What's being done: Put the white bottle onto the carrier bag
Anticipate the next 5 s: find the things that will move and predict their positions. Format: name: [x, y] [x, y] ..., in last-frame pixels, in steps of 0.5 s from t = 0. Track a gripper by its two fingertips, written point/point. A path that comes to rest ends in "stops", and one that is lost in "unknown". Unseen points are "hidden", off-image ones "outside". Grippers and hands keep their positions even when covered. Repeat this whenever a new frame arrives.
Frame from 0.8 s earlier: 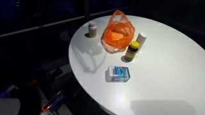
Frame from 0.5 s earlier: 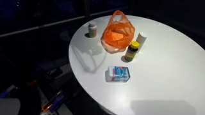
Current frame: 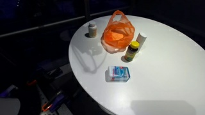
white pill bottle: [93, 30] [93, 30] [93, 30] [93, 30] [93, 30] [93, 30] [93, 30] [93, 30] [93, 30] [94, 29] [104, 23]
black robot gripper: outside outside outside outside outside [84, 12]/[83, 9] [87, 19]/[86, 14] [90, 25]/[88, 20] [93, 26]/[91, 22] [96, 25]/[93, 22] [107, 19]/[103, 17]

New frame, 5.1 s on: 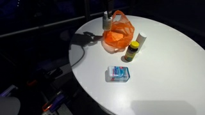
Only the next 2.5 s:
white pill bottle: [107, 21] [109, 28] [110, 34] [110, 35] stops
black robot gripper: [110, 18]/[106, 15] [111, 25]/[107, 22] [113, 30]/[109, 26] [111, 20]/[107, 16] outside outside

